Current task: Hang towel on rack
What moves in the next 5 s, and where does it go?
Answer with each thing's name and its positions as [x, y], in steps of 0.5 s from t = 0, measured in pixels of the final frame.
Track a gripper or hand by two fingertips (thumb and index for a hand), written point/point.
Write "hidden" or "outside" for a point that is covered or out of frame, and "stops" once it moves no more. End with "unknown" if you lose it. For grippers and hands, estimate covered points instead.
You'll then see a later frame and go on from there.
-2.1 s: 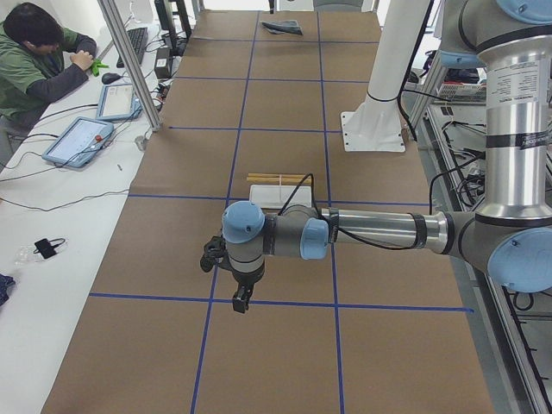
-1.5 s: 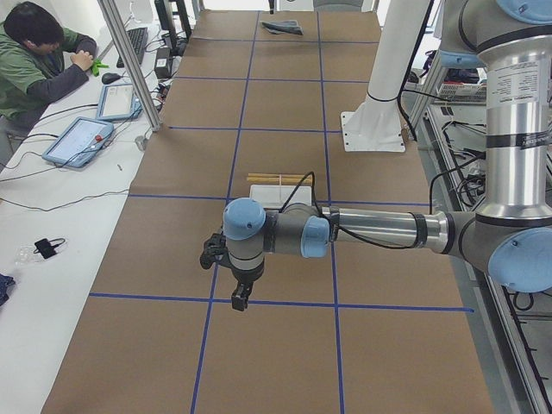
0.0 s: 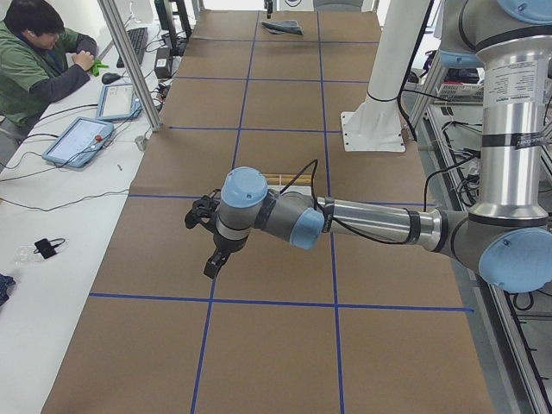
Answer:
gray and blue towel: [283, 28] [283, 28] [283, 28] [283, 28] [282, 28] [281, 28] [274, 28] [260, 29] [244, 31] [238, 48] [236, 67]
robot's left gripper: [214, 273]/[232, 248] [212, 271]/[231, 246] [212, 271]/[230, 246] [212, 272]/[231, 247] [212, 272]/[231, 247] [213, 273]/[231, 248] [214, 274]/[232, 249] [213, 272]/[232, 247] [207, 241]/[227, 218] [208, 188]/[223, 165] [227, 148]/[231, 124]
robot's right gripper: [270, 19]/[267, 10] [277, 26]/[274, 17] [279, 26]/[276, 17] [280, 28]/[277, 20] [282, 29]/[279, 22] [280, 28]/[280, 27] [275, 23]/[275, 23] [259, 15]/[258, 15] [245, 21]/[245, 21] [237, 37]/[237, 37] [241, 59]/[240, 59]

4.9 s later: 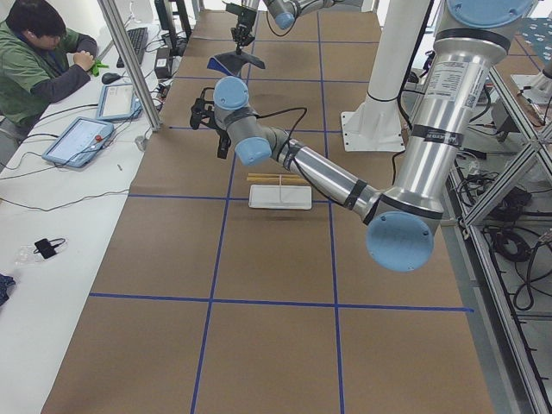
gray and blue towel: [235, 64] [243, 81] [251, 97] [257, 102] [258, 104] [258, 105] [259, 110] [262, 118] [263, 131] [264, 147] [265, 163]
hand on the right: [85, 53]/[91, 59] [85, 53]/[91, 59] [85, 53]/[91, 59] [85, 53]/[91, 59] [86, 57]/[89, 65] [87, 61]/[88, 72] stops
robot's left gripper: [223, 155]/[230, 130] [239, 129]/[236, 106] [247, 112]/[238, 91] [250, 110]/[241, 92] [253, 109]/[246, 94] [250, 101]/[250, 101] [250, 101]/[250, 101] [251, 101]/[251, 100] [254, 109]/[253, 109] [260, 140]/[259, 139] [261, 164]/[261, 164]
robot's right gripper: [238, 53]/[238, 53] [250, 80]/[250, 80] [260, 94]/[259, 94] [264, 99]/[264, 98] [264, 98]/[263, 98] [264, 98]/[264, 97] [269, 97]/[266, 95] [271, 92]/[261, 85] [253, 69]/[247, 59] [247, 50]/[243, 40] [248, 38]/[246, 28]

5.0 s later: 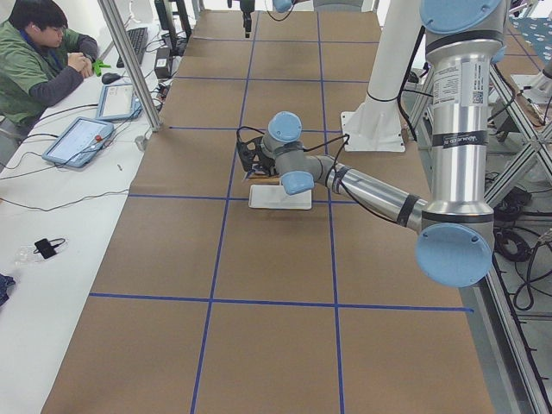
gray and blue towel: [265, 164] [264, 169] [263, 173] [261, 178] stops
robot's left gripper: [261, 166]/[261, 165] [260, 186]/[260, 185] [258, 204]/[256, 188] [246, 249]/[250, 223] [234, 292]/[245, 263] [243, 326]/[251, 295] [248, 324]/[255, 293] [256, 317]/[262, 285] [255, 314]/[261, 283] stops
robot's right gripper: [248, 38]/[246, 28] [249, 33]/[247, 24] [248, 25]/[246, 17] [251, 16]/[249, 8] [257, 14]/[254, 5] [261, 15]/[258, 6] [263, 15]/[260, 6] [263, 12]/[260, 3] [266, 13]/[264, 5] [273, 13]/[272, 5] [277, 13]/[276, 5]

